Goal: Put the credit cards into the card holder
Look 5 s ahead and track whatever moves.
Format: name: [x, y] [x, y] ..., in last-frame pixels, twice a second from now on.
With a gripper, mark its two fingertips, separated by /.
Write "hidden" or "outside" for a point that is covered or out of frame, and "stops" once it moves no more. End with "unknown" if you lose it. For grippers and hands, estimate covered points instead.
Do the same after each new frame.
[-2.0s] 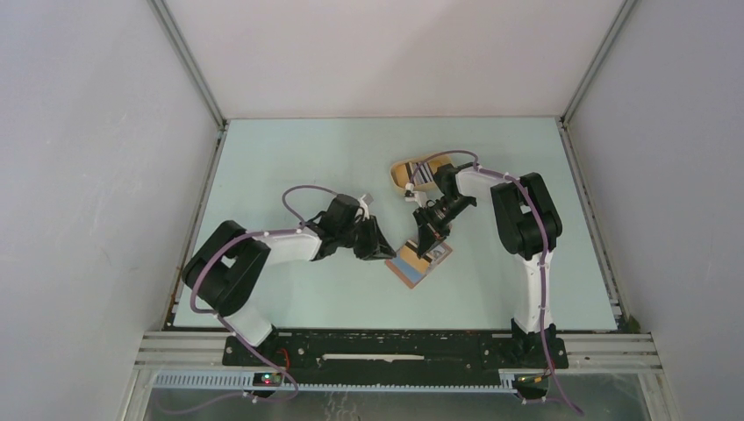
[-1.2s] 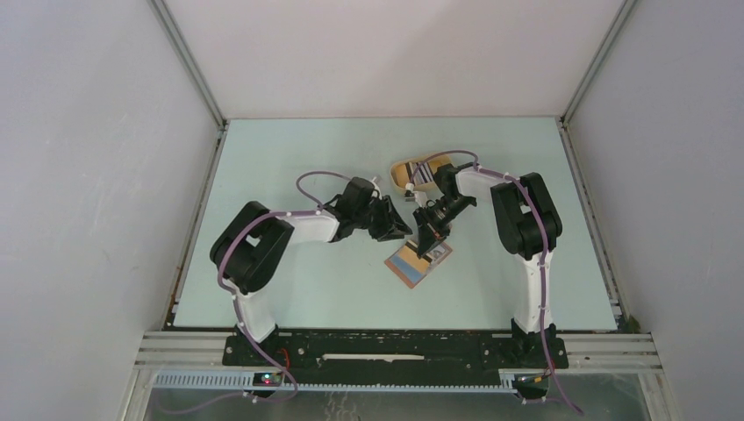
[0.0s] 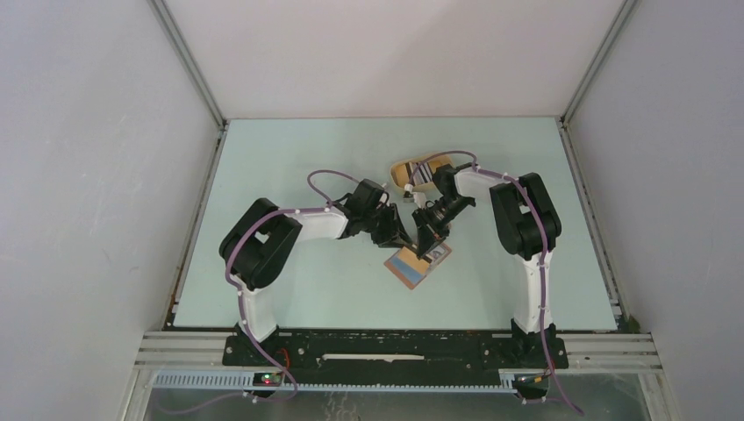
robot's left gripper: [405, 246]/[411, 243] [405, 247]/[410, 245] [405, 248]/[410, 246] [404, 248]/[410, 246] [402, 234]/[407, 233] [387, 261]/[389, 260] [388, 276]/[390, 275] [392, 283]/[394, 282] [395, 280]/[396, 280] stops

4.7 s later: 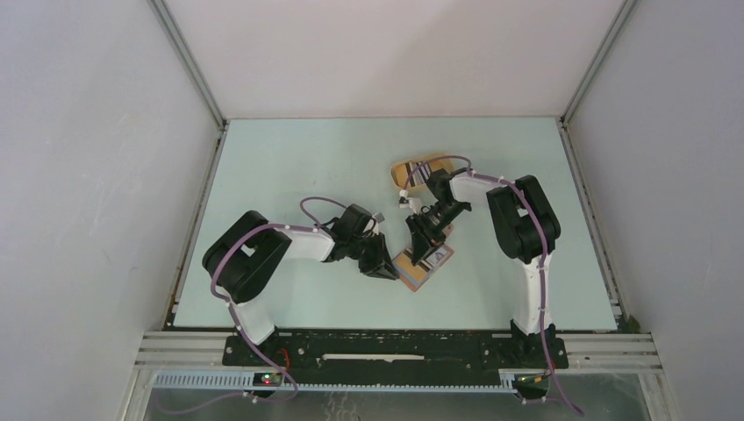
robot's left gripper: [396, 276]/[397, 276] [396, 275]/[398, 275] [395, 271]/[398, 270] [393, 266]/[399, 263] [398, 260]/[402, 257] stops

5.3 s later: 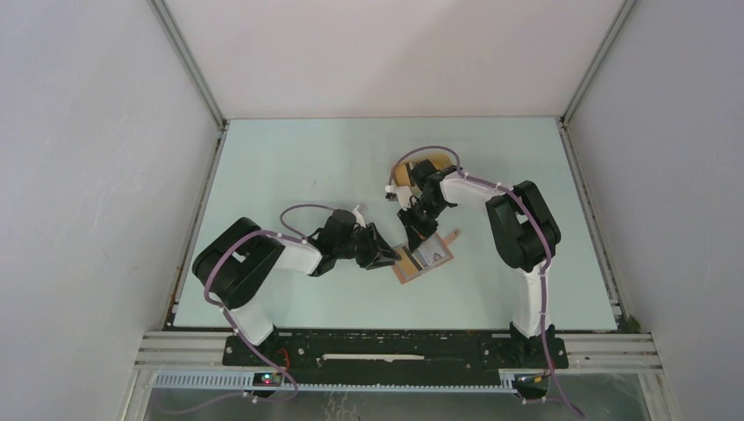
robot's left gripper: [394, 260]/[399, 257] [394, 262]/[399, 259] [394, 262]/[399, 259] [393, 259]/[398, 255] [394, 257]/[398, 254] [394, 261]/[398, 257] [396, 260]/[399, 257] [401, 253]/[404, 250] [405, 247]/[409, 244] stops

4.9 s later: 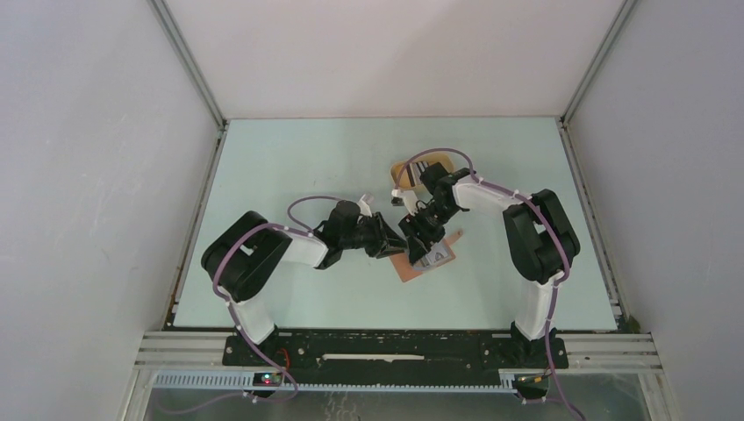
gold card with black stripe: hidden hidden [421, 252] [423, 251] [424, 249] [425, 248] [426, 247] [427, 247] [429, 244] stops
robot's left gripper: [405, 248]/[409, 245] [405, 248]/[409, 245] [406, 248]/[408, 246] [406, 248]/[407, 247] [405, 251]/[407, 250] [407, 249]/[410, 246] [408, 250]/[412, 247] [409, 250]/[415, 246] [408, 251]/[415, 247] [396, 243]/[406, 239] [368, 214]/[380, 213]
robot's right gripper: [411, 263]/[419, 253] [414, 260]/[422, 252] [415, 258]/[424, 250] [417, 256]/[425, 248] [417, 255]/[426, 247] [418, 254]/[426, 246] [416, 251]/[425, 242] [415, 252]/[422, 244] [426, 242]/[432, 236] [438, 234]/[447, 228] [442, 223]/[449, 217]

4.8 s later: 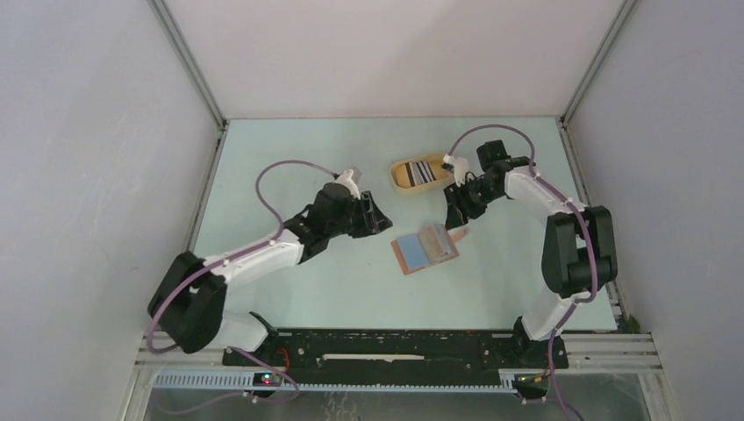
robot's left gripper: [379, 225]/[390, 223] [323, 186]/[352, 182] [320, 188]/[347, 183] [319, 183]/[346, 177] [332, 183]/[355, 175] [347, 197]/[366, 186] [354, 197]/[371, 186] stops
robot's right gripper: [446, 228]/[454, 222] [425, 238]/[426, 236] [443, 230]/[445, 228] [434, 148]/[447, 133] [419, 161]/[433, 157] [419, 157]/[431, 159] [419, 163]/[431, 166] [418, 166]/[430, 169] [415, 168]/[427, 171] [411, 172]/[421, 177] [409, 171]/[418, 177]

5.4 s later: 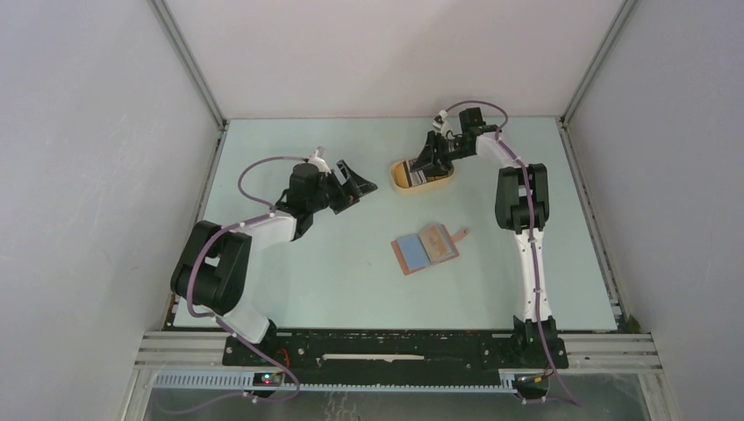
black card: [431, 171] [431, 171] [431, 171] [432, 170] [432, 169] [437, 163] [441, 157] [439, 176] [434, 191] [427, 199] [421, 202]
robot's left gripper: [359, 198]/[375, 186] [360, 198]/[375, 187] [360, 199]/[376, 188] [360, 200]/[376, 188] [360, 200]/[376, 188] [360, 200]/[376, 188] [355, 190]/[373, 182] [367, 174]/[380, 172] [394, 194]/[400, 191] [408, 204]/[412, 200] [415, 203]/[416, 202]
robot's right gripper: [412, 170]/[419, 175] [416, 168]/[423, 174] [422, 170]/[427, 174] [425, 170]/[429, 173] [430, 172]/[431, 172] [435, 170]/[435, 170] [444, 159]/[444, 159] [444, 175]/[444, 175] [439, 192]/[439, 192] [426, 201]/[426, 201] [422, 204]/[422, 204]

